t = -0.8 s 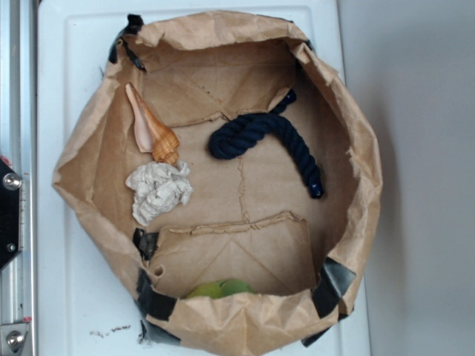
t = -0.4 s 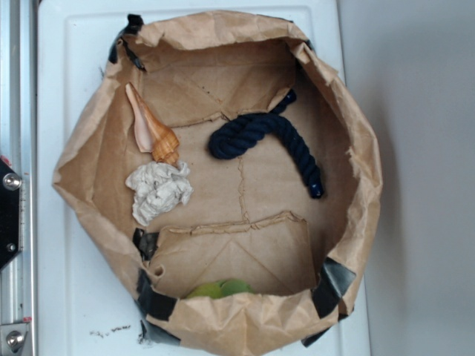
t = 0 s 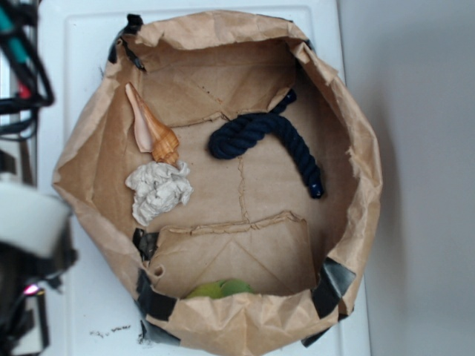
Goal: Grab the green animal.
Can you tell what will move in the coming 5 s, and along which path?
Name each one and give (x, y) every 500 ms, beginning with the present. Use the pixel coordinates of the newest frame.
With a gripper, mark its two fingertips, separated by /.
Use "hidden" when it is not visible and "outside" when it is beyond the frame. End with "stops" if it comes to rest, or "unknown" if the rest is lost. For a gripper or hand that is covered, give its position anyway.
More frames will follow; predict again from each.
black robot gripper: outside outside (165, 141)/(165, 211) (228, 144)/(228, 214) (241, 145)/(241, 215) (206, 146)/(212, 214) (171, 147)/(183, 212) (177, 182)/(186, 246) (184, 217)/(190, 280) (193, 223)/(203, 284) (209, 238)/(220, 295)

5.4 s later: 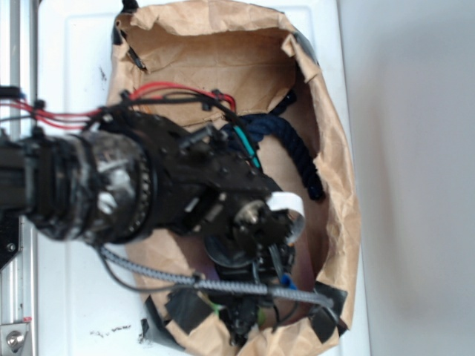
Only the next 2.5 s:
green plush animal: (224, 307) (221, 310) (220, 310) (219, 298) (220, 241) (222, 185)
black robot gripper: (229, 261)/(237, 314) (230, 277)/(235, 321) (230, 284)/(233, 319) (229, 276)/(233, 305) (232, 219)/(236, 251) (235, 161)/(240, 196)

